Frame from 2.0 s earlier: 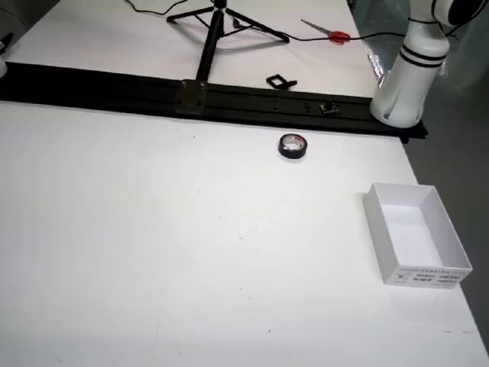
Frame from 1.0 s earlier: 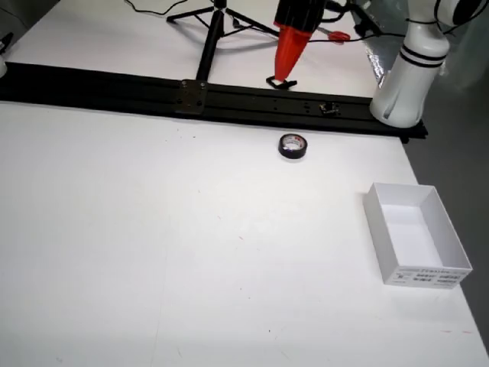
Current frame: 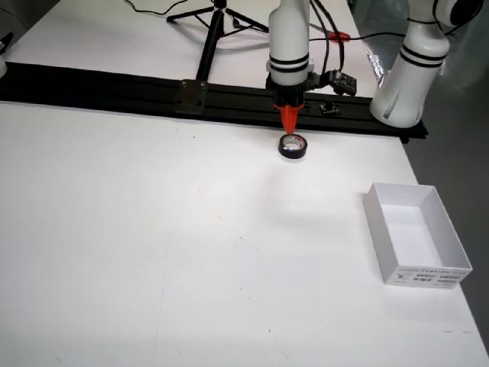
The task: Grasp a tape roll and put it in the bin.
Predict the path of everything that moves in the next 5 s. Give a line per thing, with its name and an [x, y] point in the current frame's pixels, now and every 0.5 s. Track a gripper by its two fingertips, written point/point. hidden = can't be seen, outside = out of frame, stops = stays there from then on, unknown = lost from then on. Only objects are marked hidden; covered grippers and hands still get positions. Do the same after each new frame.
black tape roll: [293, 146] [293, 146] [293, 146] [291, 148] [288, 151] [297, 148] [331, 141] [390, 150] [428, 174] [432, 199] [429, 224]
gripper: [288, 133]/[292, 118] [290, 144]/[292, 129] [287, 152]/[289, 137] [285, 155]/[287, 144] [286, 154]/[286, 153] [294, 149]/[294, 148] [332, 137]/[332, 137] [398, 145]/[398, 144] [446, 170]/[445, 170] [448, 195]/[447, 194] [439, 203]/[439, 203]

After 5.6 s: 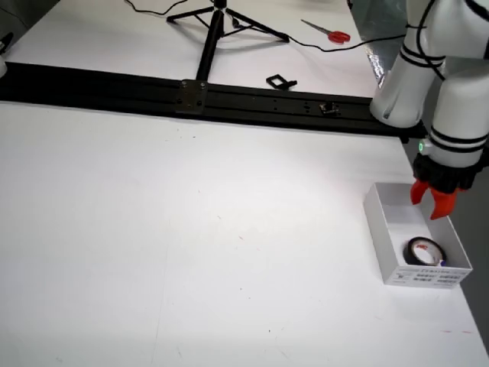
gripper: [443, 213]/[426, 198] [418, 189]/[417, 189] [352, 138]/[352, 138] [288, 82]/[288, 82] [274, 31]/[274, 31] outside outside outside outside outside outside

